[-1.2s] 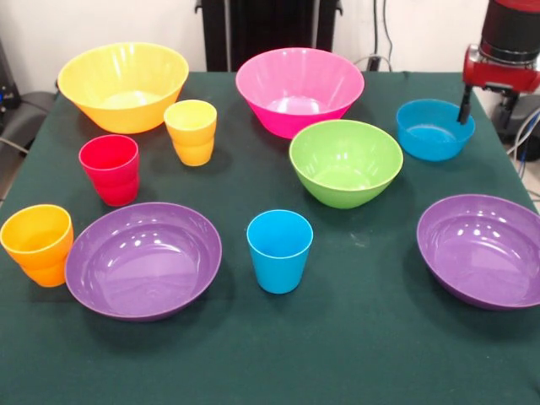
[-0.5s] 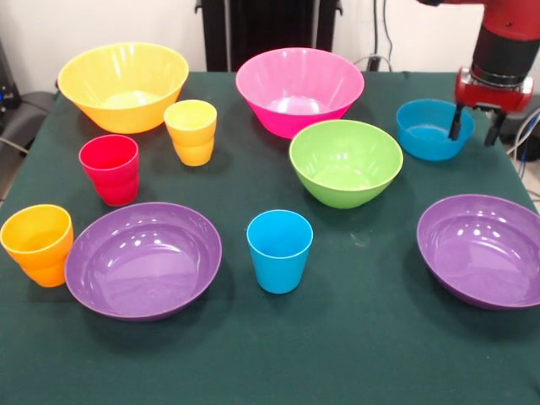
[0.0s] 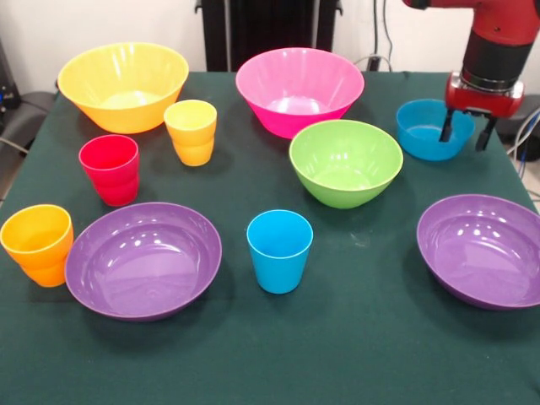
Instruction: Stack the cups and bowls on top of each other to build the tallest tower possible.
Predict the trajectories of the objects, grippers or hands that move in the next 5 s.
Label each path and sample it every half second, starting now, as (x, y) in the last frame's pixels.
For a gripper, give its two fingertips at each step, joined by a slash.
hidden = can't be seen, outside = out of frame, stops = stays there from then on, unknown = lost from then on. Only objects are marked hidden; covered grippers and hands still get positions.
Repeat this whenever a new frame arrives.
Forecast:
translucent blue bowl: (435, 130) (431, 128) (423, 125) (423, 125) (419, 103) (413, 85) (419, 79) (417, 96) (395, 122) (364, 143) (355, 144)
gripper: (481, 153)/(453, 146) (467, 157)/(443, 151) (454, 147)/(453, 147) (455, 146)/(454, 146) (457, 120)/(457, 120) (451, 102)/(451, 102) (457, 97)/(457, 97) (462, 106)/(462, 106) (438, 142)/(438, 142) (392, 172)/(392, 172) (388, 167)/(388, 167)

